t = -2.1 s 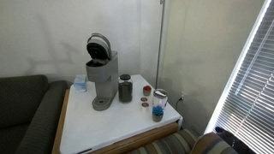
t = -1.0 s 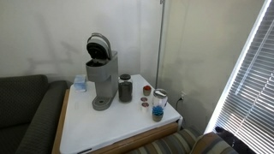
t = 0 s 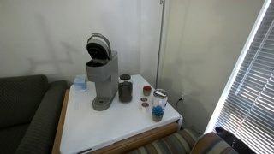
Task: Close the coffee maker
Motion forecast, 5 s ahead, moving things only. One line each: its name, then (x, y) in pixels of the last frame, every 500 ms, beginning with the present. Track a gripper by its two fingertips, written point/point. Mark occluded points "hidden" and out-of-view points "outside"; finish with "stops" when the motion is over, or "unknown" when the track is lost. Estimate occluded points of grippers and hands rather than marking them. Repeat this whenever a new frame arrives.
gripper: outside outside outside outside (105, 5)/(87, 3) (103, 17)/(86, 14) (103, 26)/(93, 24) (93, 30)/(92, 30) (91, 35)/(91, 35) (91, 28)/(91, 28) (98, 33)/(98, 33)

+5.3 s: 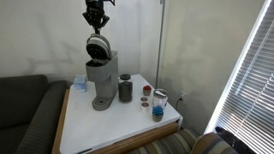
grey coffee maker lid with handle: (98, 47) (98, 50) (98, 50) (98, 50) (98, 51) (98, 51) (97, 52) (97, 58) stops
gripper: (98, 35)/(98, 35) (87, 39)/(87, 39) (80, 37)/(79, 37) (90, 29)/(90, 29) (94, 35)/(94, 35) (95, 39)/(95, 38) (93, 42)/(93, 42) (91, 51)/(90, 51) (91, 48)/(91, 48) (90, 48)/(90, 48) (90, 51)/(90, 51)

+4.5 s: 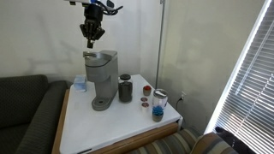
gripper: (91, 48)/(90, 48) (90, 51)/(90, 51) (90, 52)/(90, 52) (90, 51)/(90, 51) (88, 50)/(88, 50) (87, 53)/(87, 53) (86, 58)/(86, 58) (86, 61)/(86, 60) (86, 60)/(86, 60) (87, 52)/(87, 52) (85, 45)/(85, 45)

